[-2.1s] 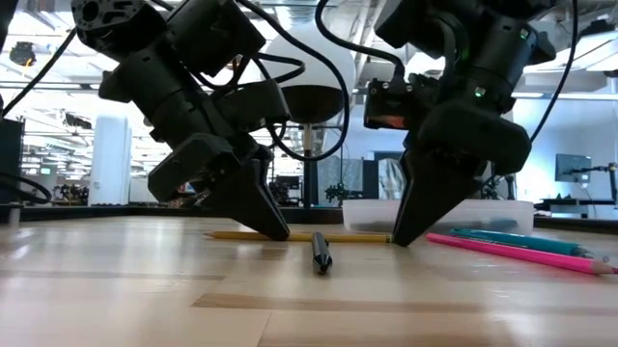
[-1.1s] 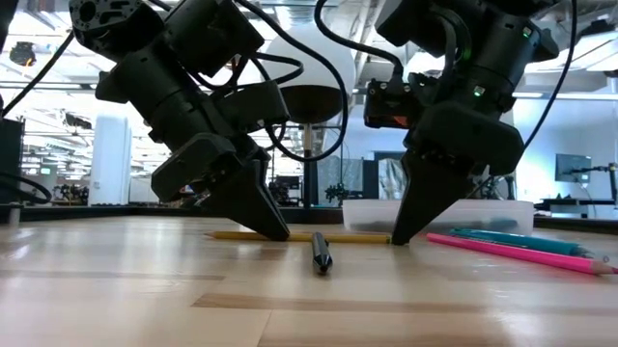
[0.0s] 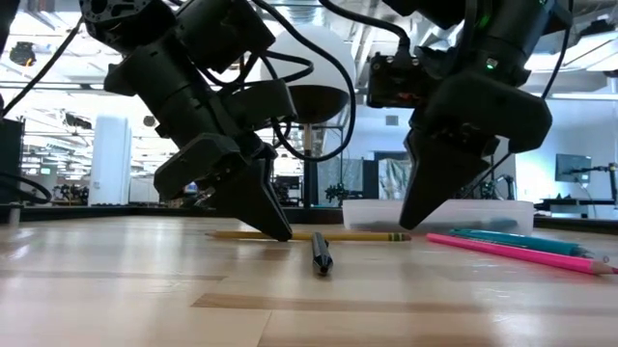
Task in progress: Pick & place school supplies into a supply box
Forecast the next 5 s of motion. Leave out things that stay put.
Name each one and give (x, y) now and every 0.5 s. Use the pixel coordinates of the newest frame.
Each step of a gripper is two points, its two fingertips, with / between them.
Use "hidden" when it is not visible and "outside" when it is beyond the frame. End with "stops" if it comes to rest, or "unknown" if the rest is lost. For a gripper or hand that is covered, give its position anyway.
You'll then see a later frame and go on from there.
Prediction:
robot's left gripper: (267, 260)/(267, 261) (277, 246)/(277, 246) (281, 235)/(281, 235) (281, 235)/(281, 235) (280, 236)/(280, 236) (281, 235)/(281, 235) (281, 235)/(281, 235) (283, 228)/(283, 228) (281, 229)/(281, 229) (282, 228)/(282, 228) (290, 222)/(285, 226)
robot's right gripper: (409, 223)/(409, 223) (402, 210)/(402, 210) (390, 210)/(390, 210) (394, 221)/(393, 219) (402, 227)/(398, 225) (407, 251)/(403, 248) (407, 252)/(407, 251) (405, 246)/(404, 246) (410, 236)/(410, 236) stops

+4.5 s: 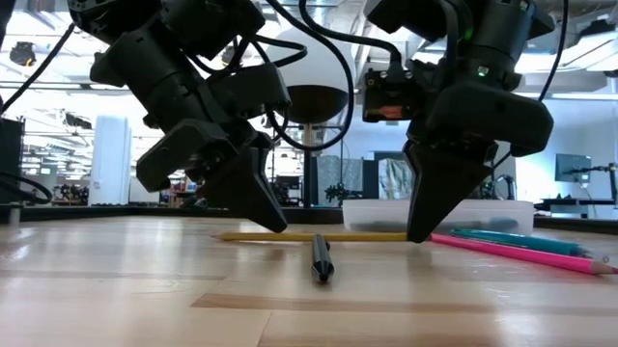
yellow pencil: (320, 237) (320, 233) (320, 233) (315, 217) (327, 211) (350, 212) (386, 170) (413, 183) (443, 194) hidden hidden
robot's left gripper: (282, 228)/(282, 228) (290, 222)/(285, 226) (288, 224)/(280, 231) (275, 235)/(267, 243) (262, 233)/(256, 243) (204, 224)/(192, 233) (191, 231)/(183, 240) (189, 232)/(183, 241) (191, 231)/(184, 241) (192, 231)/(185, 240) (196, 230)/(190, 239)
robot's right gripper: (416, 235)/(416, 235) (413, 233)/(413, 233) (414, 233)/(414, 233) (396, 209)/(396, 209) (427, 219)/(427, 219) (444, 204)/(444, 204) (461, 158)/(461, 158) (478, 167)/(478, 167) (506, 180)/(506, 180) (501, 182)/(503, 179) (483, 147)/(487, 148)

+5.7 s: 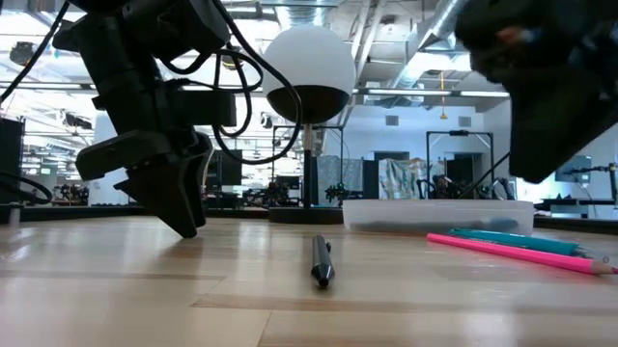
teal pen: (525, 243) (525, 243) (525, 243) (525, 243) (525, 243) (527, 244) (535, 247) (549, 250) (548, 227) (522, 178) (458, 149)
pink pencil: (522, 254) (522, 254) (522, 254) (522, 254) (522, 254) (488, 253) (359, 252) (333, 252) stops
robot's right gripper: (519, 174)/(530, 179) (495, 188)/(508, 193) (510, 217)/(523, 221) (501, 226)/(513, 230) (512, 228)/(525, 233) (540, 248)/(552, 253) (612, 276)/outside outside outside (581, 184)/(581, 184) (485, 141)/(486, 141)

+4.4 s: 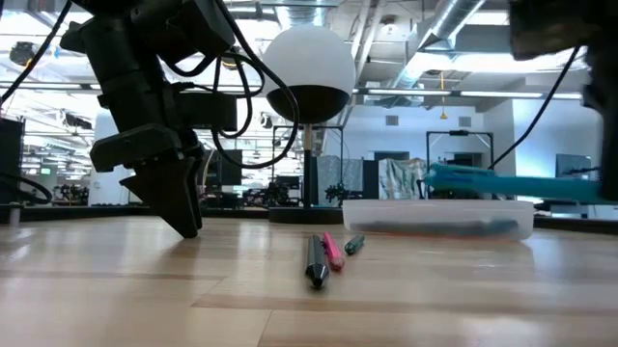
black pen: (317, 261) (317, 261) (317, 261) (317, 261) (317, 261) (317, 261) (317, 261) (317, 261) (317, 261) (298, 263) (287, 256)
teal pen: (536, 186) (467, 147) (421, 153) (426, 157) (432, 184) (439, 226) stops
robot's left gripper: (200, 230)/(195, 237) (201, 230)/(197, 237) (218, 224)/(218, 229) (218, 223)/(218, 228) (220, 222)/(221, 226) (225, 223)/(225, 223) (281, 171)/(280, 146) (332, 165)/(331, 146) (349, 218)/(349, 213) (298, 250)/(288, 253) (268, 263)/(264, 270)
robot's right gripper: (607, 196)/(606, 196) (504, 152)/(505, 152) (443, 153)/(444, 153) (447, 158)/(450, 157) (446, 157)/(450, 156) (441, 148)/(452, 145) (528, 99)/(539, 104) outside outside stops

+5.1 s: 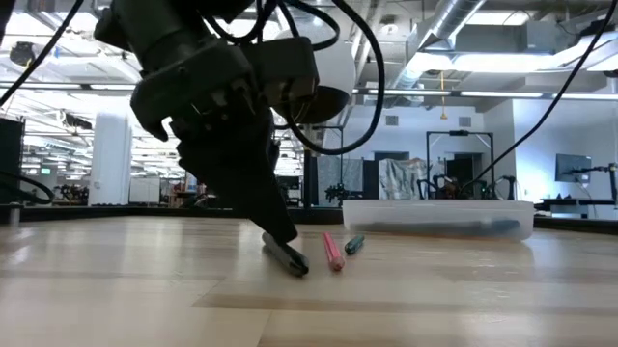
black pen: (285, 254) (237, 242) (239, 242) (239, 242) (241, 238) (238, 238) (224, 236) (224, 236) (222, 213) (337, 132) (417, 145)
robot's left gripper: (267, 264)/(263, 272) (276, 210)/(268, 215) (267, 211)/(239, 214) (230, 245)/(201, 252) (204, 251)/(194, 252) (191, 254)/(183, 254) (175, 255)/(168, 255) (173, 255)/(169, 255) (189, 217)/(186, 216) (315, 144)/(314, 144) (397, 152)/(397, 153)
robot's right gripper: outside outside outside outside (598, 58)/(602, 68) (593, 62)/(595, 70) (598, 66)/(600, 73) (599, 65)/(601, 73) (600, 65)/(602, 73) (608, 65)/(610, 74) (612, 60)/(616, 72)

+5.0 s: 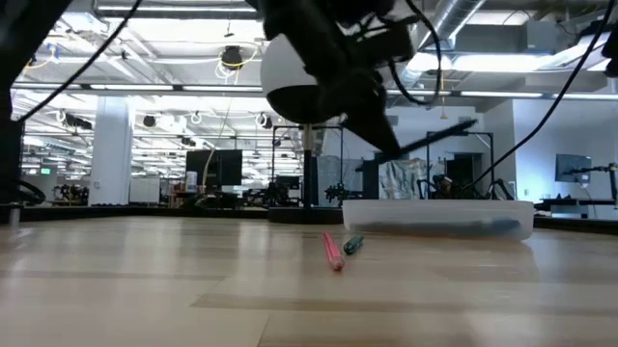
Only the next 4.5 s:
black pen: (417, 145) (418, 177) (414, 195) (409, 210) (406, 222) stops
pink pencil: (333, 252) (333, 252) (333, 252) (333, 252) (333, 252) (333, 252) (335, 252) (336, 251) (319, 250) (308, 246)
green crayon: (353, 245) (353, 245) (353, 245) (353, 245) (353, 245) (353, 245) (360, 245) (397, 246) (442, 246) (479, 247)
robot's left gripper: (397, 152)/(397, 153) (408, 182)/(408, 184) (399, 173)/(398, 179) (333, 126)/(325, 118) (322, 188)/(308, 188) (346, 207)/(333, 210) (350, 221)/(333, 225) (337, 248)/(320, 252) (281, 257)/(265, 258) (251, 255)/(244, 257)
robot's right gripper: (612, 60)/(616, 72) (616, 54)/outside (614, 54)/outside (540, 53)/(546, 67) (551, 46)/(555, 62) (590, 31)/(593, 51) (614, 19)/(616, 44) (613, 19)/(616, 44) (612, 24)/(615, 47) (612, 24)/(615, 47)

